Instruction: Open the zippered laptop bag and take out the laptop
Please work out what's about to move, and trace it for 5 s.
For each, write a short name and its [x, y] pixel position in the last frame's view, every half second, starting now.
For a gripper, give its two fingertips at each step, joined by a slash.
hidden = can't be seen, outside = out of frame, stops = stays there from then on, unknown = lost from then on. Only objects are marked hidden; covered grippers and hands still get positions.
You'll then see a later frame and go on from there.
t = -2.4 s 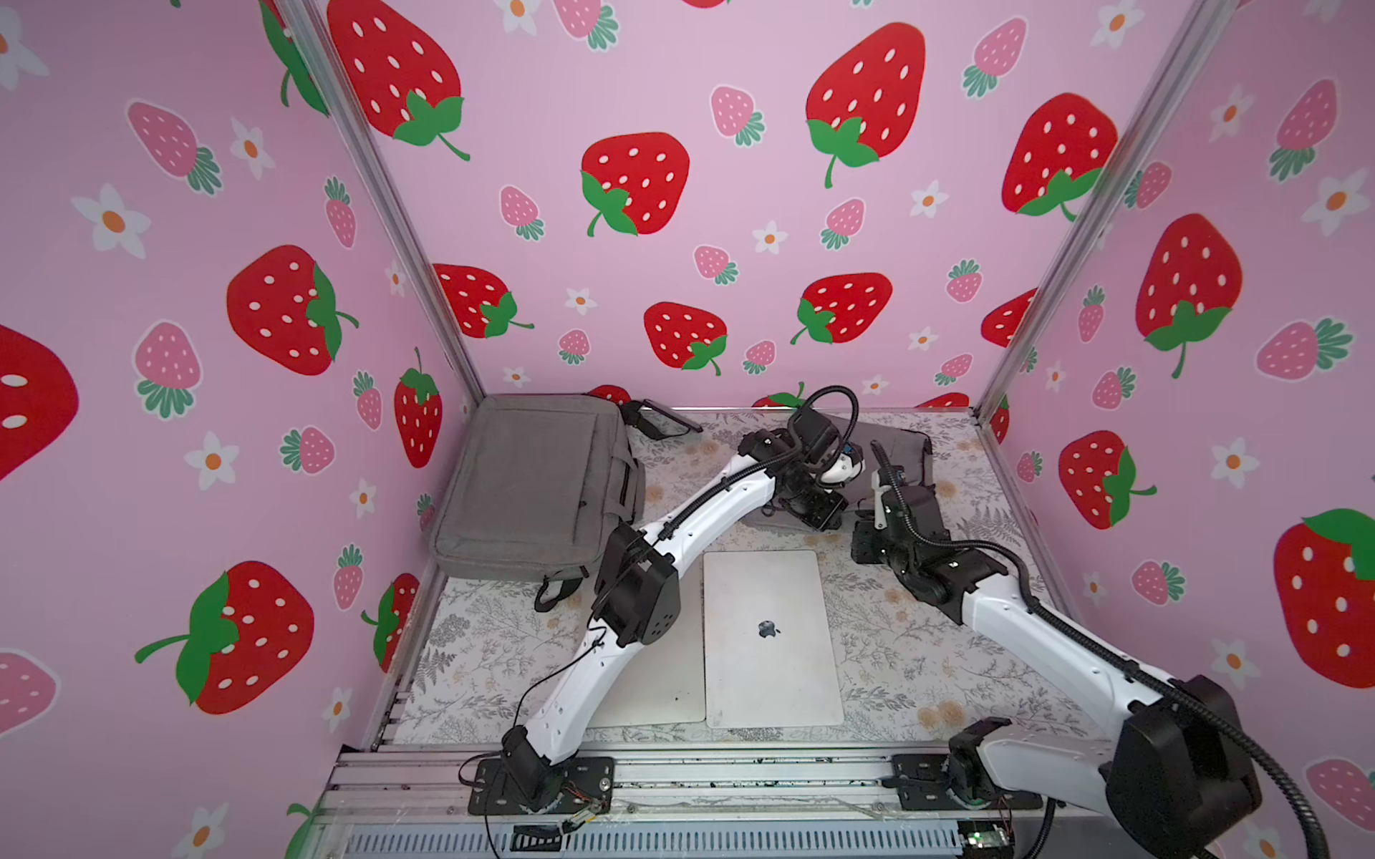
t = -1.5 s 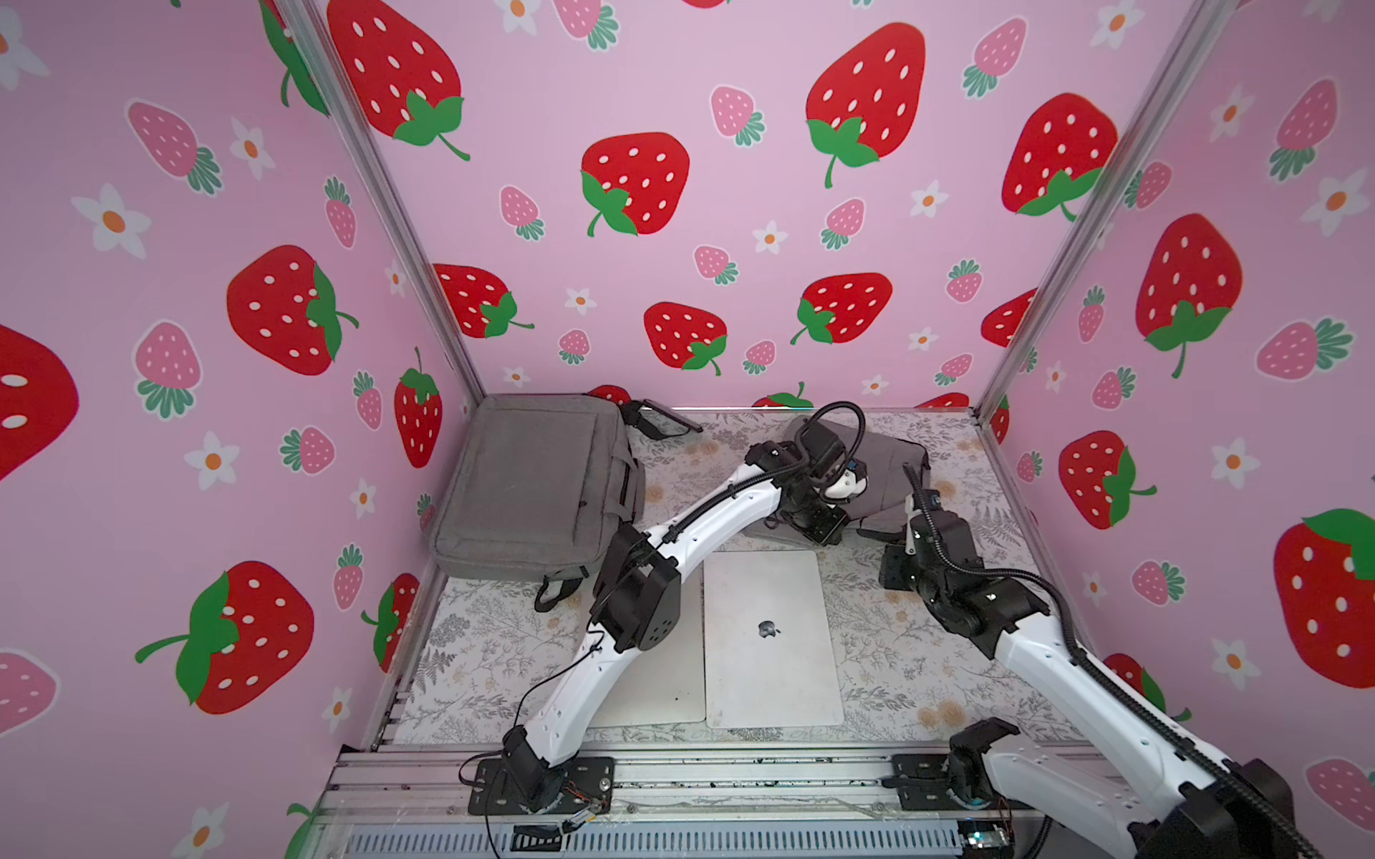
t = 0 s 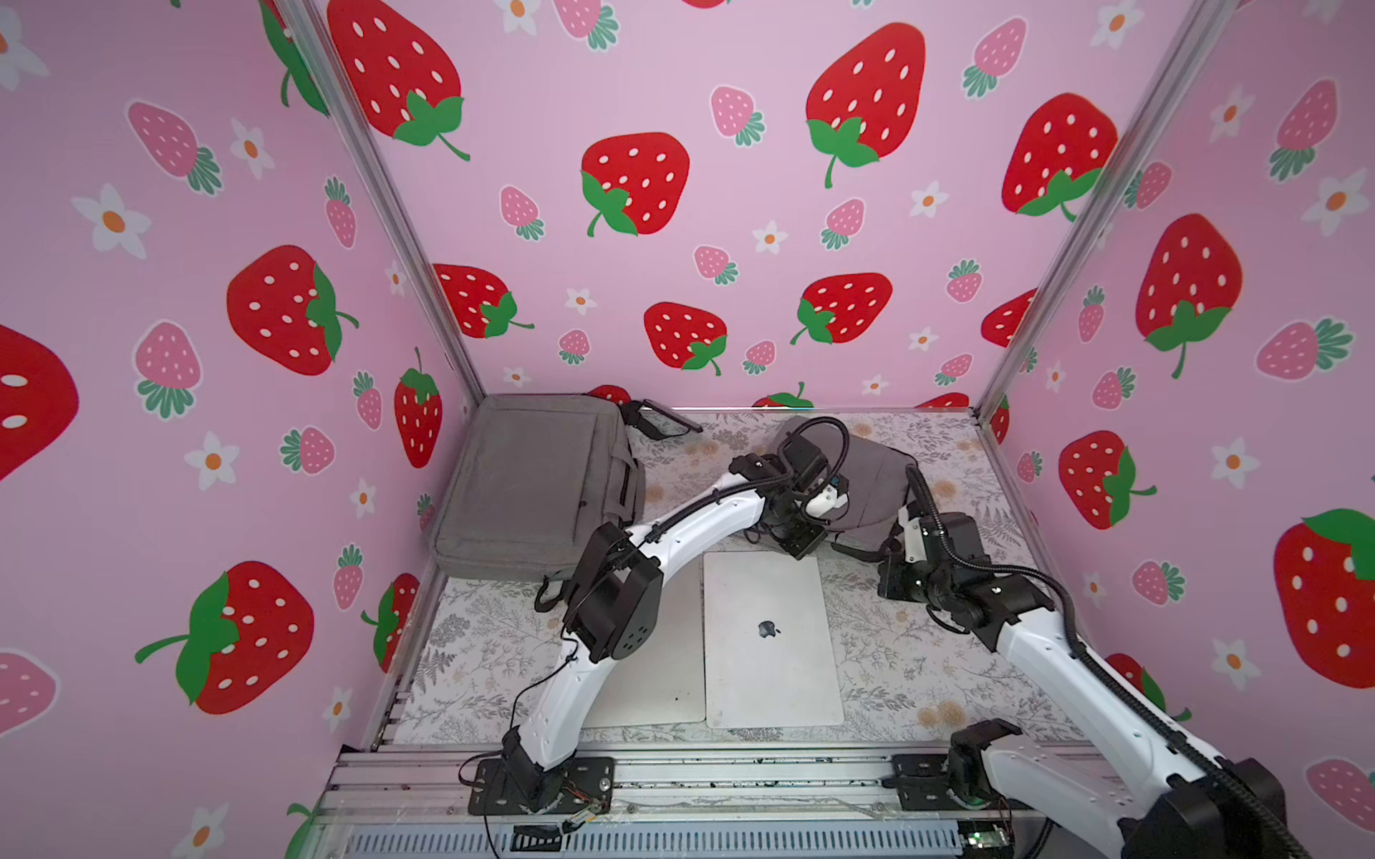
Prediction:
robot's left gripper: [806, 547]/[807, 549] [800, 546]/[801, 547] [789, 543]/[799, 554] [822, 546]/[841, 578] [834, 554]/[849, 583] [840, 573]/[840, 573] [837, 577]/[837, 578] [834, 581]/[834, 583] [828, 582]/[829, 583] stops
robot's right gripper: [885, 569]/[886, 569] [883, 568]/[884, 568] [874, 574]/[876, 574] [872, 577]/[873, 578] [869, 579]/[870, 579] [870, 582]/[871, 582] [874, 583]/[875, 584] [893, 562]/[894, 563] [918, 531]/[919, 531] [933, 505]/[934, 506] [933, 494]/[947, 500]

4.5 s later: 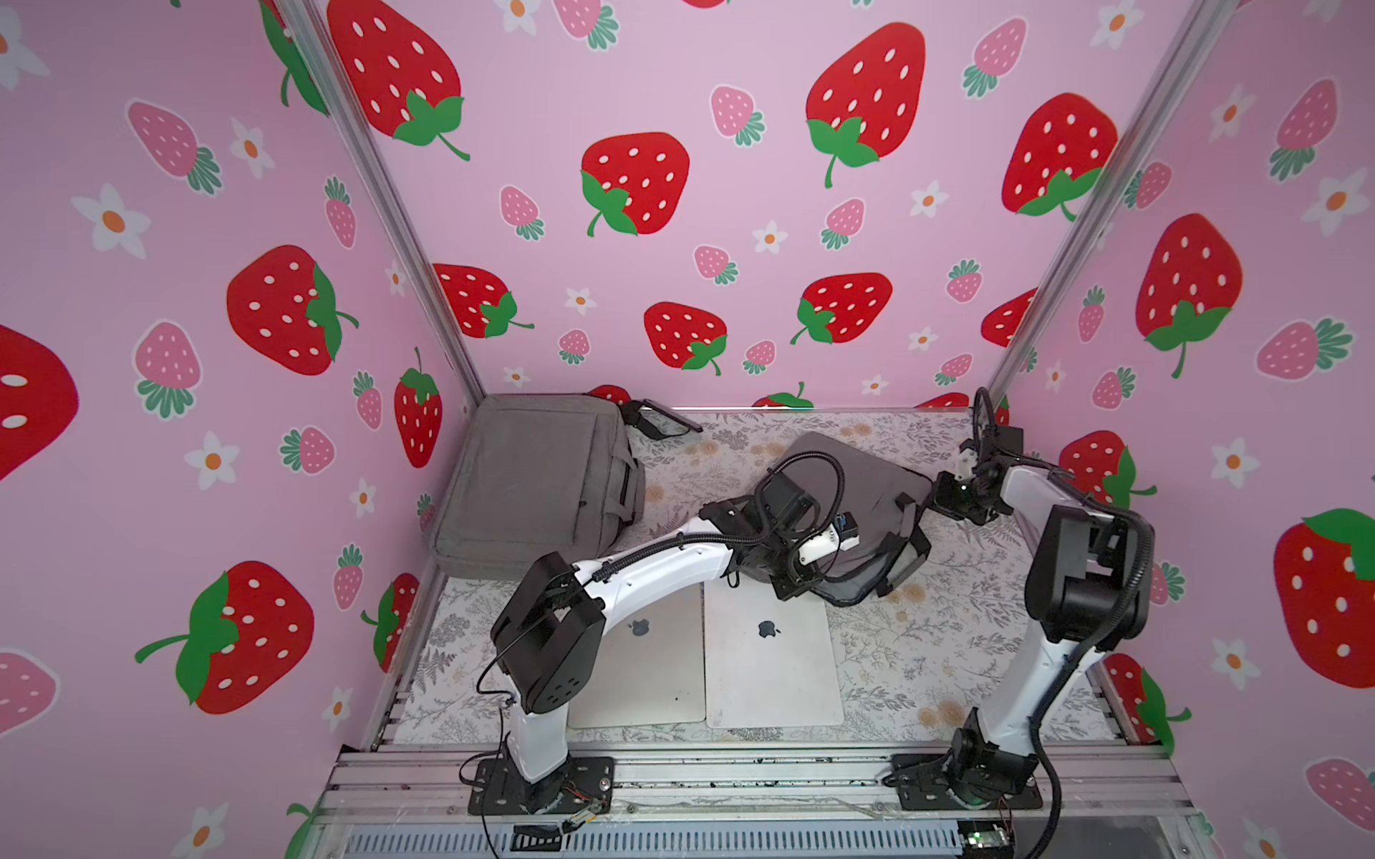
gray zippered laptop bag: [838, 515] [838, 515] [838, 513] [838, 509] [838, 509] [833, 510] [816, 515] stops
robot's left gripper: [817, 578]/[818, 579] [822, 578]/[822, 579] [831, 571]/[832, 572] [839, 557]/[840, 558] [846, 564]/[847, 565] [853, 571]/[854, 572] [854, 583]/[854, 584] [823, 533]/[840, 546] [724, 513]/[747, 515] [739, 517]/[752, 515] [744, 514]/[746, 514]
robot's right gripper: [933, 505]/[934, 506] [933, 494]/[947, 500] [921, 523]/[936, 533] [899, 539]/[907, 551] [886, 524]/[890, 537] [867, 513]/[868, 527] [855, 513]/[855, 517] stops

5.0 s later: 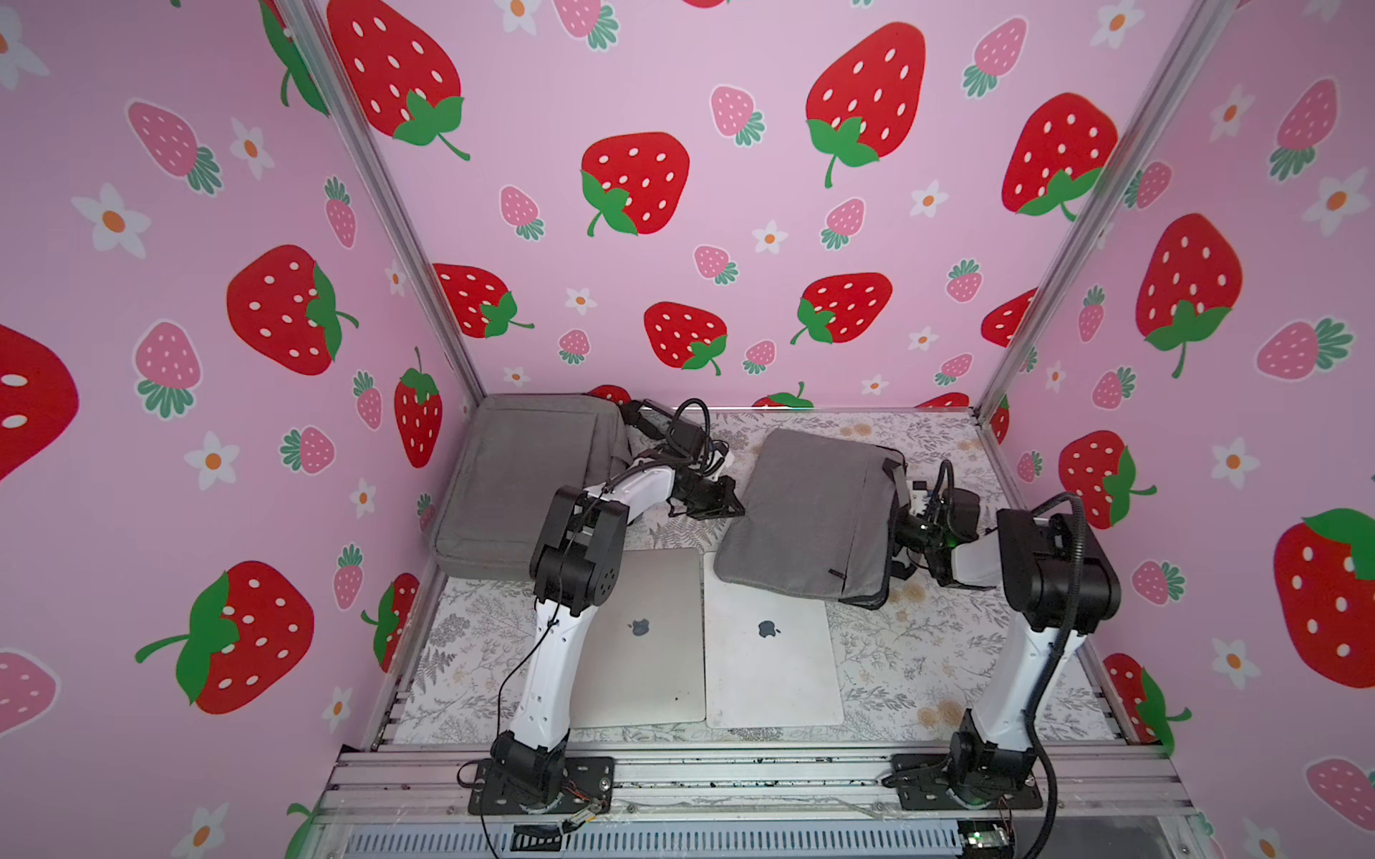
gray zippered laptop bag: [812, 518] [816, 515] [811, 519] [806, 518] [797, 519] [791, 523] [791, 524] [792, 524] [793, 524] [779, 527] [771, 528]
robot's left gripper: [744, 514]/[746, 514] [748, 514]/[749, 514] [736, 509]/[737, 508] [728, 489]/[729, 489] [716, 490]/[717, 490] [711, 490]/[711, 490] [711, 504]/[711, 504] [714, 506]/[729, 506] [770, 500]/[794, 510] [769, 488]/[802, 508] [812, 480]/[843, 508]
robot's right gripper: [850, 507]/[851, 513] [839, 506]/[840, 510] [854, 511]/[855, 515] [874, 518]/[874, 522] [881, 527]/[881, 531] [881, 533]/[882, 537] [871, 534]/[872, 538] [862, 509]/[865, 512] [857, 505]/[861, 508] stops

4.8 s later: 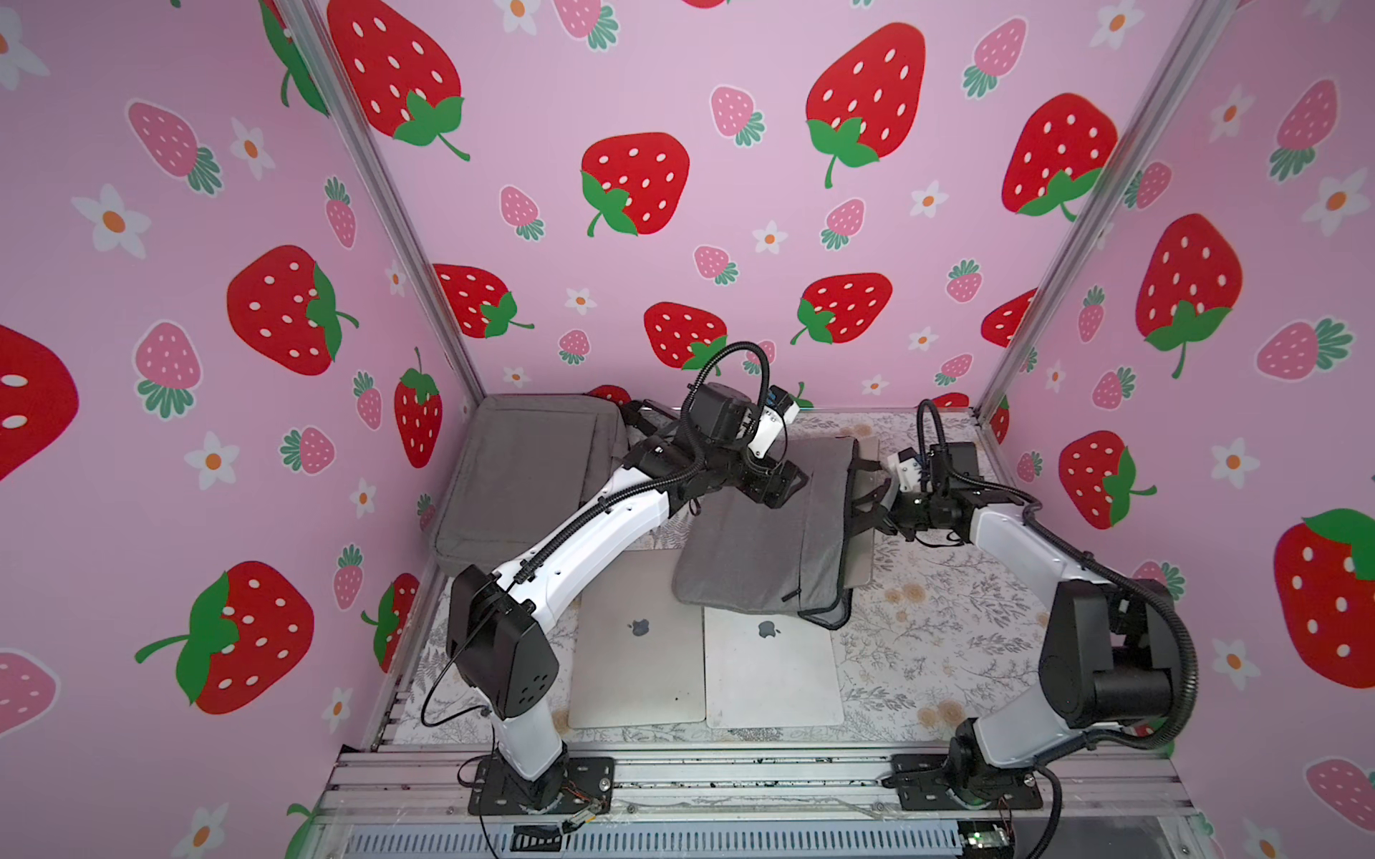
silver Apple laptop: [819, 515] [819, 515] [819, 515] [819, 515] [819, 517] [820, 520] [829, 526] [841, 532] stops
robot's left gripper: [772, 458]/[807, 482] [854, 509]/[877, 534] [872, 514]/[875, 517] [868, 516]/[878, 529] [873, 528]/[873, 528] [860, 508]/[860, 508] [825, 504]/[828, 505] [771, 515]/[790, 519] [681, 517]/[706, 516] [707, 526]/[709, 525] [701, 497]/[703, 497]
robot's right gripper: [849, 509]/[853, 513] [848, 509]/[852, 513] [848, 511]/[852, 514] [848, 511]/[852, 514] [850, 515]/[853, 518] [850, 517]/[853, 521] [863, 523]/[867, 527] [874, 529]/[877, 533] stops

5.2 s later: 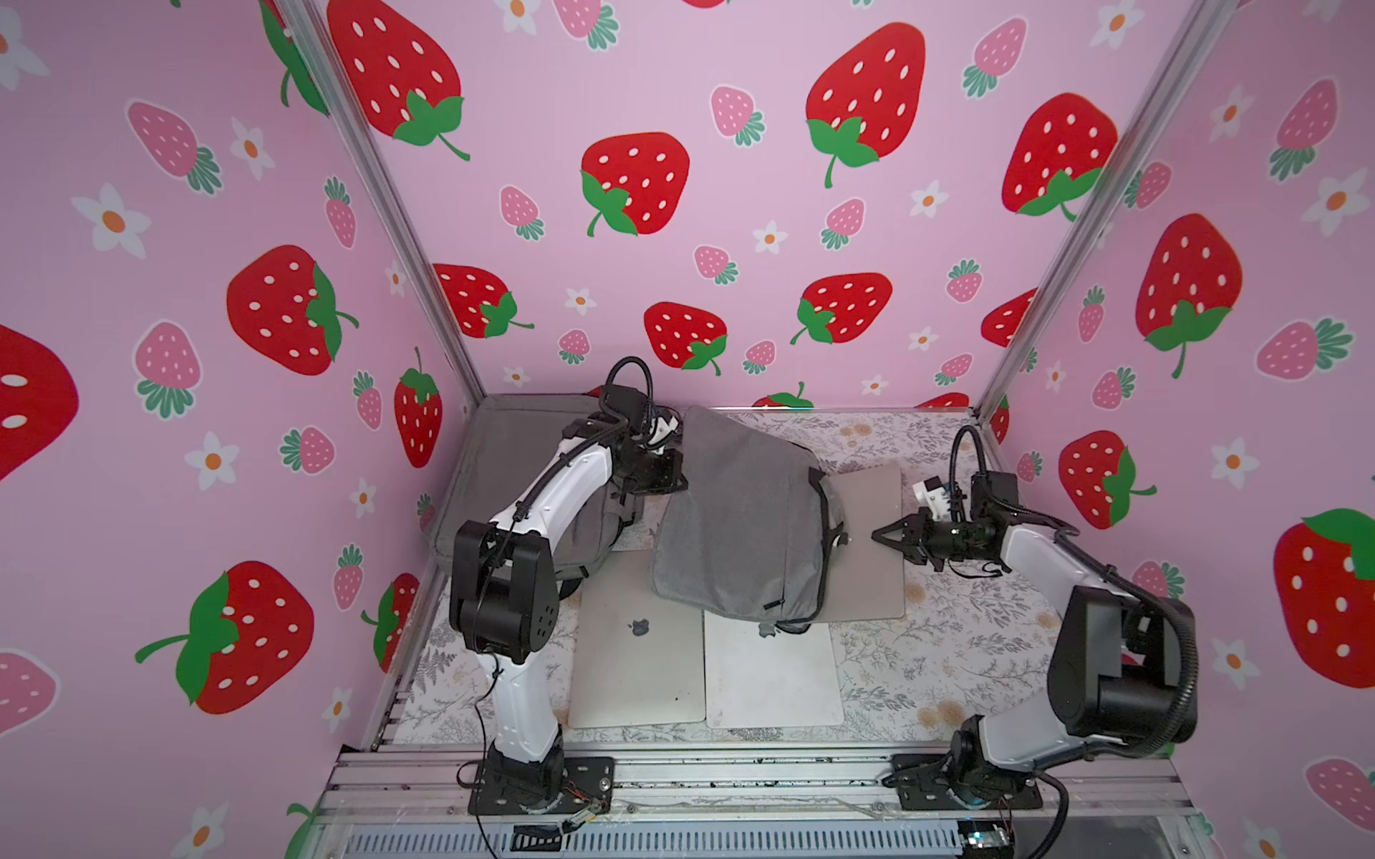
gray zippered laptop bag: [743, 520] [653, 483] [606, 483] [568, 470] [550, 470] [544, 474] stops
silver Apple laptop: [844, 543] [853, 550] [853, 550] [851, 550] [846, 550] [838, 552] [826, 546] [819, 532] [814, 517] [817, 506] [819, 506]
robot's left gripper: [682, 485]/[683, 485] [613, 450]/[615, 450] [551, 453]/[553, 453] [508, 440]/[510, 440] [478, 459]/[480, 459] [477, 455]/[507, 456] [586, 442]/[619, 438] [711, 500]/[735, 489] [749, 506]/[766, 493] [777, 495]/[782, 488] [776, 496]/[779, 490]
robot's right gripper: [875, 537]/[878, 541] [883, 542]/[886, 546] [883, 542]/[886, 545] [879, 542]/[882, 545] [874, 543]/[877, 546] [866, 544]/[869, 547] [855, 538]/[858, 542] [850, 527]/[852, 530] [851, 512]/[851, 516] stops

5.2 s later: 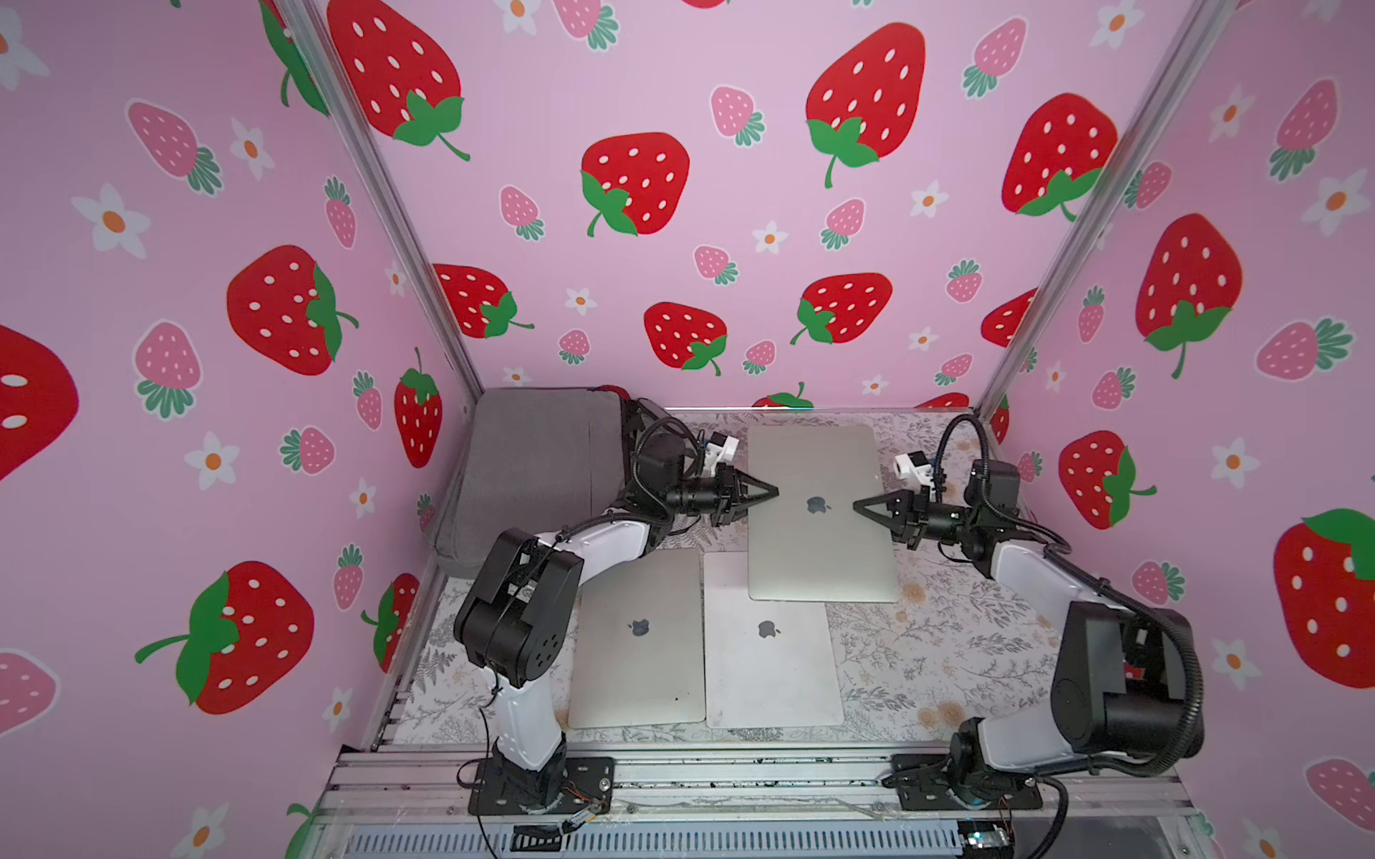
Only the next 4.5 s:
silver Apple laptop: [819, 509] [823, 513] [829, 535] [858, 575] [889, 609] [907, 624] [905, 629] stops
robot's left gripper: [776, 498]/[778, 493] [781, 499]/[783, 496] [789, 518]/[791, 514] [818, 551]/[821, 548] [852, 599]/[856, 596] [870, 610]/[874, 607] [849, 623]/[863, 616] [826, 608]/[846, 604] [693, 523]/[733, 522] [555, 532]/[608, 521]
robot's right gripper: [854, 508]/[853, 511] [854, 508]/[855, 518] [866, 509]/[874, 528] [905, 509]/[933, 532] [907, 513]/[935, 536] [903, 517]/[931, 540] [900, 522]/[926, 545] [895, 531]/[920, 555] [879, 533]/[914, 549] [897, 521]/[945, 529]

